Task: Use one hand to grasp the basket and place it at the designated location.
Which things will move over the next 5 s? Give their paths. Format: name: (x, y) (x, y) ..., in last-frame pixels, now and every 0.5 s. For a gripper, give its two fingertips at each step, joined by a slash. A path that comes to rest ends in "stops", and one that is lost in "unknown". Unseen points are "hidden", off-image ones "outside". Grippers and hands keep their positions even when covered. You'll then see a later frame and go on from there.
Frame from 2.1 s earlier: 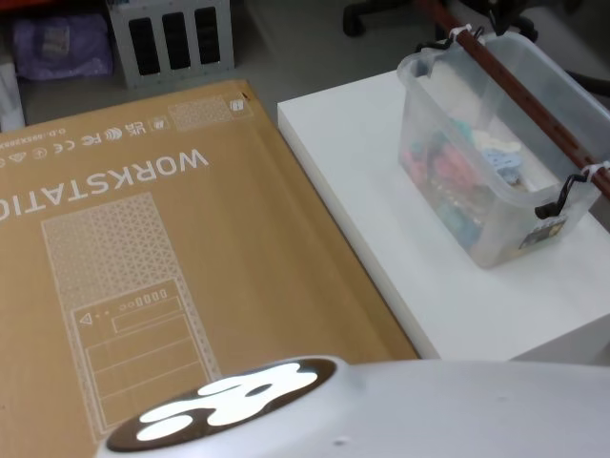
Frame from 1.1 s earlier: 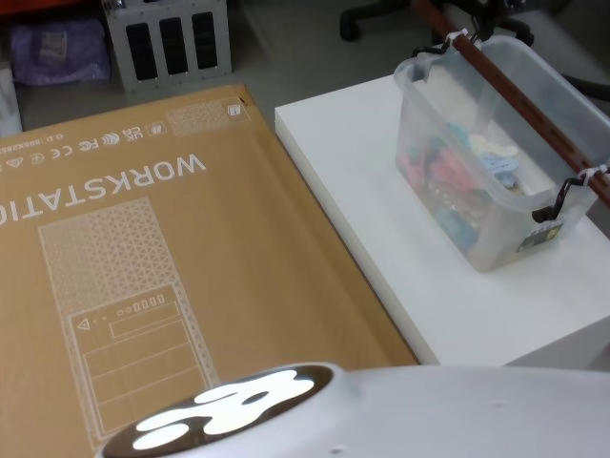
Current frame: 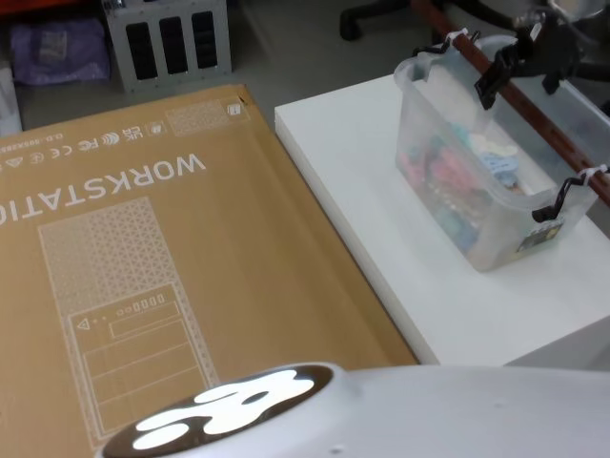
clear plastic basket with wooden handle: (499, 148) (499, 148) (499, 148) (499, 148) (499, 148) (498, 146) (495, 123) (492, 82) (477, 53) (453, 34) (417, 21)
black two-finger gripper: (487, 106)/(550, 92) (478, 133)/(539, 118) (478, 142)/(537, 126) (487, 140)/(527, 130) (502, 135)/(516, 132) (507, 131)/(516, 128) (507, 106)/(515, 103) (506, 60)/(515, 57) outside outside outside

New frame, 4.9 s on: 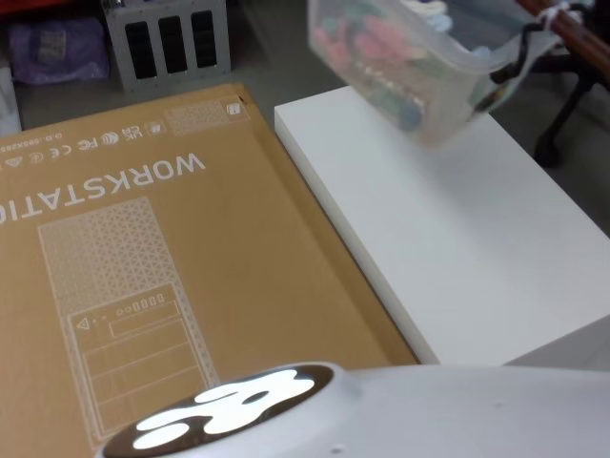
clear plastic basket with wooden handle: (435, 19) (345, 27) (257, 62) (239, 100) (220, 138) (200, 198) (197, 227) (197, 242) (197, 253) (199, 265) (199, 267)
black two-finger gripper: outside outside (272, 24)/(275, 16) (250, 67)/(254, 58) (229, 111)/(232, 100) (211, 175)/(213, 163) (207, 209)/(210, 197) (208, 227)/(210, 216) (210, 241)/(211, 230) (211, 256)/(212, 243) (212, 260)/(213, 245)

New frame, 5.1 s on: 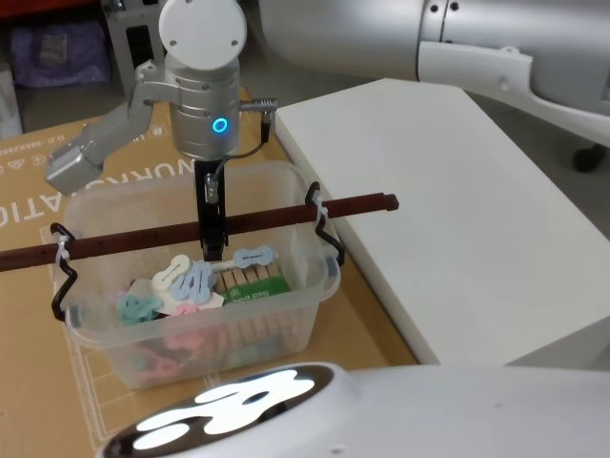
black two-finger gripper: (213, 260)/(213, 245) (215, 273)/(212, 231) (216, 281)/(212, 219) (216, 283)/(211, 212) (212, 278)/(208, 207) (199, 250)/(197, 184) (205, 246)/(202, 179) (192, 213)/(195, 149) (179, 178)/(186, 118) (187, 162)/(195, 102) (193, 153)/(202, 95)

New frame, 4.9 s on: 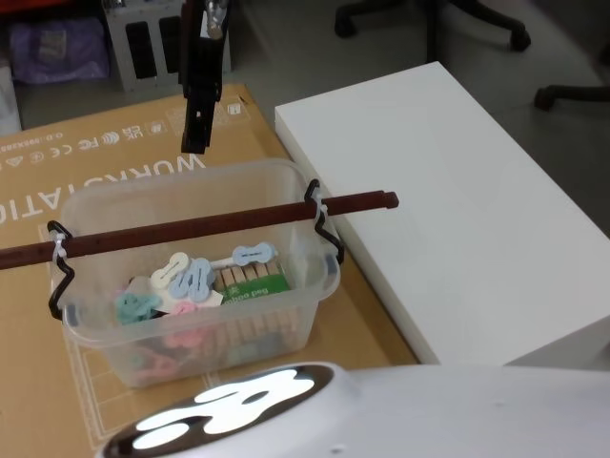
black two-finger gripper: (193, 152)/(202, 94) (193, 159)/(201, 101) (192, 167)/(199, 108) (189, 197)/(193, 136) (192, 228)/(192, 164) (197, 251)/(194, 184) (205, 258)/(202, 191) (210, 273)/(204, 204) (207, 279)/(202, 209) (208, 279)/(202, 210) (209, 274)/(203, 214)

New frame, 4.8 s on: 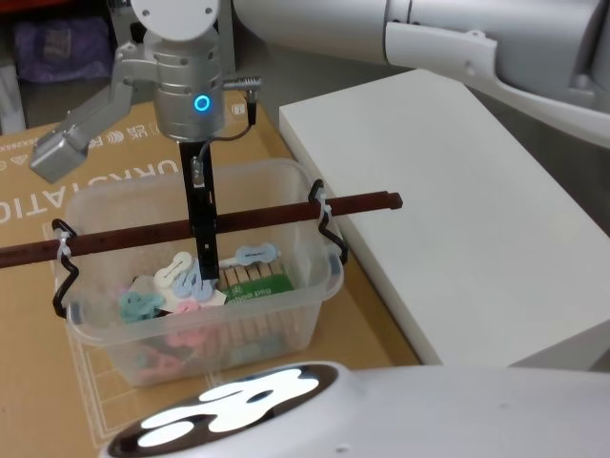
clear plastic basket with wooden handle: (199, 267) (198, 261) (197, 256) (197, 242) (201, 195) (204, 149) (244, 112) (308, 93) (366, 94) (421, 99) (462, 121)
black two-finger gripper: (210, 279)/(203, 211) (207, 267)/(202, 218) (204, 255)/(202, 226) (203, 237)/(202, 223) (206, 190)/(207, 177) (210, 144)/(213, 132) (244, 100)/(249, 90) (302, 68)/(311, 60) (357, 67)/(369, 60) (411, 73)/(425, 68) (450, 96)/(465, 92)

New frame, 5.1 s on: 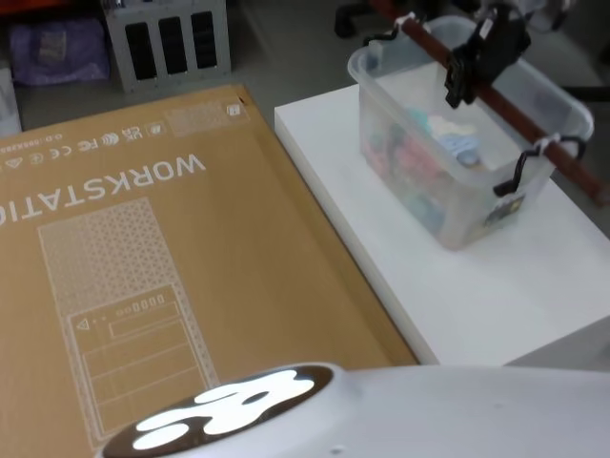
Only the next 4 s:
black two-finger gripper: (453, 106)/(469, 101) (453, 118)/(470, 113) (449, 123)/(476, 116) (442, 123)/(484, 113) (438, 120)/(489, 106) (439, 97)/(491, 80) (444, 75)/(497, 56) (456, 52)/(511, 34) (467, 30)/(525, 12)

